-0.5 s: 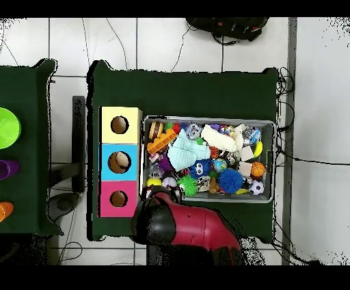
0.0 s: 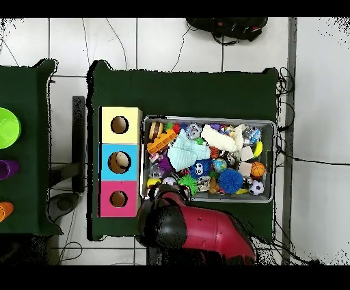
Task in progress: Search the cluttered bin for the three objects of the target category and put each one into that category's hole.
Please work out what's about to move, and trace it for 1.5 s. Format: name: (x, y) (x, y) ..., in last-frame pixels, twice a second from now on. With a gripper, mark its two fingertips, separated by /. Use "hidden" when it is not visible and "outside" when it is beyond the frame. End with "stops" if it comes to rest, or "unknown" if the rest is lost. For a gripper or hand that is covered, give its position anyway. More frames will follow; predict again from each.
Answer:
robot gripper: (158, 191)/(181, 191) (179, 184)/(202, 185) (189, 184)/(211, 185) (199, 189)/(221, 190)

